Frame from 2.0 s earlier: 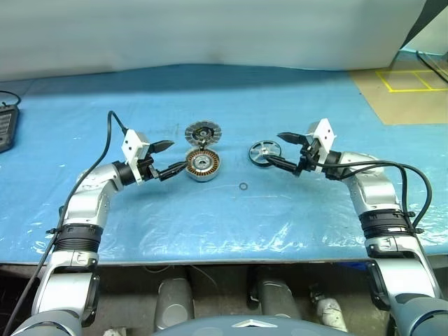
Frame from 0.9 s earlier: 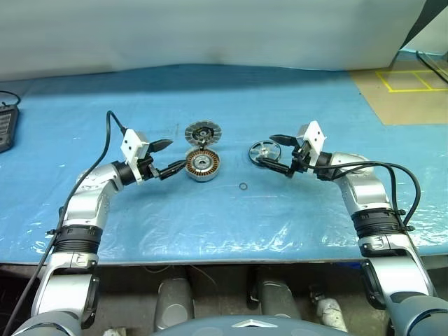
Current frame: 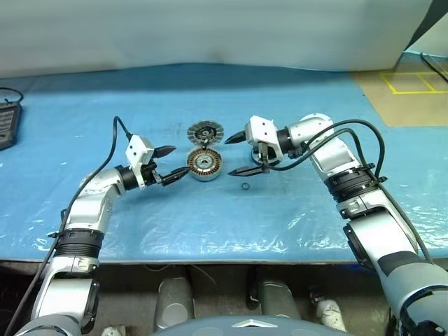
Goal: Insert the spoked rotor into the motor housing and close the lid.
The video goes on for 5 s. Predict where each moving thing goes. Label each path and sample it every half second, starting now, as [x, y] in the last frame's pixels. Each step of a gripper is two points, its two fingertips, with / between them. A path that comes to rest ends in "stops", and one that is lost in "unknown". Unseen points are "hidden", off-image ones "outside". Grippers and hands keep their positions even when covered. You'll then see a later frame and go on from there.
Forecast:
motor housing with copper coils: [204, 164] [202, 165] [205, 165] [208, 165] [210, 165] [212, 165] [212, 165] [211, 165] [211, 165] [211, 166] [214, 174]
round metal lid: [205, 133] [203, 134] [206, 134] [211, 133] [213, 133] [215, 133] [215, 133] [214, 132] [214, 133] [214, 134] [219, 141]
left gripper: [176, 148]/[190, 169] [198, 157]/[194, 184] [205, 158]/[181, 182] [213, 157]/[183, 178] [217, 157]/[186, 178] [220, 157]/[190, 178] [221, 158]/[190, 180] [223, 155]/[197, 174] [224, 160]/[194, 182] [223, 161]/[199, 179] [225, 168]/[199, 185]
right gripper: [224, 143]/[227, 174] [255, 154]/[253, 183] [259, 154]/[255, 184] [266, 144]/[264, 173] [267, 144]/[263, 173] [267, 144]/[262, 173] [270, 144]/[264, 174] [270, 144]/[265, 174] [270, 144]/[265, 172] [270, 144]/[265, 173] [274, 144]/[268, 172]

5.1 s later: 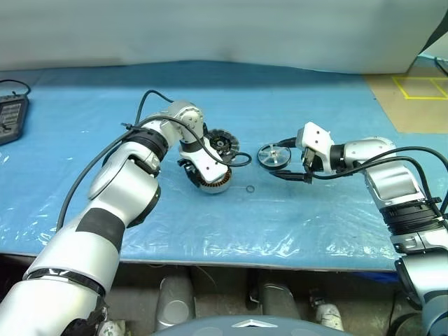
motor housing with copper coils: [214, 176] [212, 189] [215, 194] [212, 195] [211, 195] stops
round metal lid: [221, 143] [218, 153] [228, 160] [224, 164] [223, 164] [223, 164] [223, 164] [222, 164] stops
spoked rotor: [274, 156] [273, 156] [272, 156] [268, 155] [266, 155] [266, 155] [266, 155] [264, 155] stops
small dark washer ring: [251, 188] [249, 188] [249, 188] [246, 188] [244, 188] [244, 188] [244, 188] [242, 188] [245, 189] [244, 190] [224, 186]
left gripper: [225, 170]/[199, 187] [223, 182]/[196, 200] [227, 184]/[195, 206] [207, 182]/[179, 205] [194, 172]/[180, 198] [197, 175]/[193, 204] [201, 189]/[202, 220] [198, 181]/[202, 208] [196, 181]/[201, 209] [194, 187]/[199, 215] [189, 191]/[194, 218]
right gripper: [275, 144]/[269, 172] [272, 144]/[266, 173] [271, 144]/[265, 172] [270, 143]/[264, 170] [266, 147]/[258, 173] [258, 159]/[248, 183] [249, 171]/[238, 195] [244, 179]/[237, 196] [245, 183]/[241, 194] [245, 185]/[242, 194] [223, 181]/[223, 191]

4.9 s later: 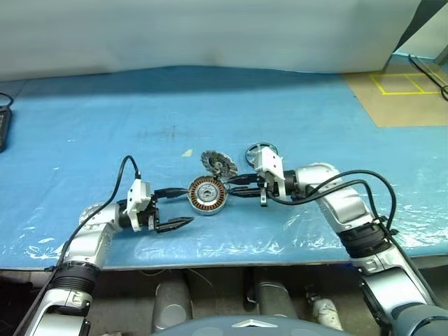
small dark washer ring: [227, 186] [212, 185] [204, 191] stops
right gripper: [226, 181]/[226, 192] [211, 180]/[213, 190] [203, 186]/[204, 196] [203, 188]/[203, 198] [206, 184]/[202, 202] [202, 191]/[202, 195] [201, 192]/[202, 195] [202, 193]/[203, 195] [203, 193]/[204, 196] [205, 193]/[206, 196] [207, 192]/[208, 195]

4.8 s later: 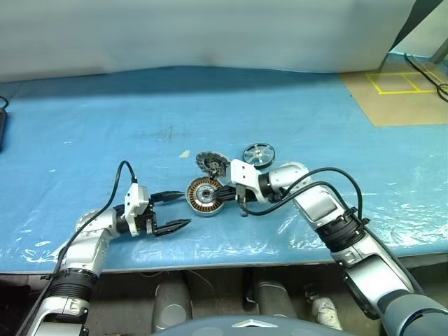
spoked rotor: [259, 156] [258, 155] [258, 155] [258, 155] [259, 155] [256, 155] [257, 156] [258, 159] [253, 179] [227, 186] [215, 183]
right gripper: [211, 194]/[212, 197] [201, 188]/[202, 193] [200, 188]/[202, 193] [202, 188]/[203, 193] [235, 182]/[236, 185] [265, 148]/[262, 156] [267, 149]/[264, 158] [264, 159]/[263, 165] [261, 180]/[260, 184] [236, 187]/[236, 191] [223, 183]/[223, 188]

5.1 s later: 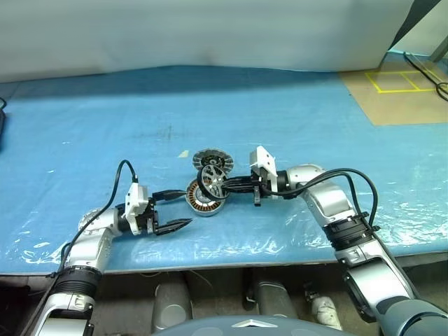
round metal lid: [213, 161] [213, 160] [211, 163] [211, 163] [211, 163] [211, 163] [211, 163] [213, 164] [212, 164] [212, 164] [207, 168]
spoked rotor: [214, 183] [211, 183] [210, 186] [208, 189] [205, 193] [205, 193] [205, 193] [206, 194] [205, 194] [206, 194] [202, 196]
left gripper: [187, 192]/[193, 220] [185, 189]/[190, 216] [183, 189]/[190, 215] [183, 189]/[190, 215] [183, 189]/[190, 215] [181, 188]/[188, 214] [181, 190]/[188, 215] [181, 191]/[188, 216] [181, 191]/[188, 216] [180, 192]/[187, 217] [176, 192]/[183, 218]
right gripper: [221, 183]/[221, 188] [219, 183]/[219, 188] [218, 185]/[218, 190] [217, 182]/[216, 193] [216, 180]/[214, 195] [212, 185]/[212, 190] [206, 190]/[206, 192] [210, 192]/[211, 194] [215, 191]/[216, 194] [232, 179]/[232, 183] [221, 146]/[222, 148]

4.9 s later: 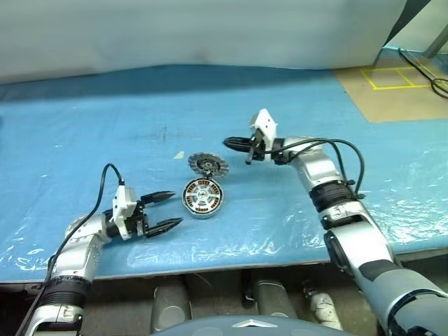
round metal lid: [208, 165] [202, 179] [196, 193] [198, 193] [198, 194] [198, 195] [200, 195] [203, 195] stops
right gripper: [223, 141]/[223, 144] [214, 166]/[215, 168] [205, 190]/[206, 192] [201, 171]/[197, 189] [196, 169]/[190, 197] [194, 174]/[189, 204] [196, 177]/[192, 205] [198, 179]/[195, 204] stops

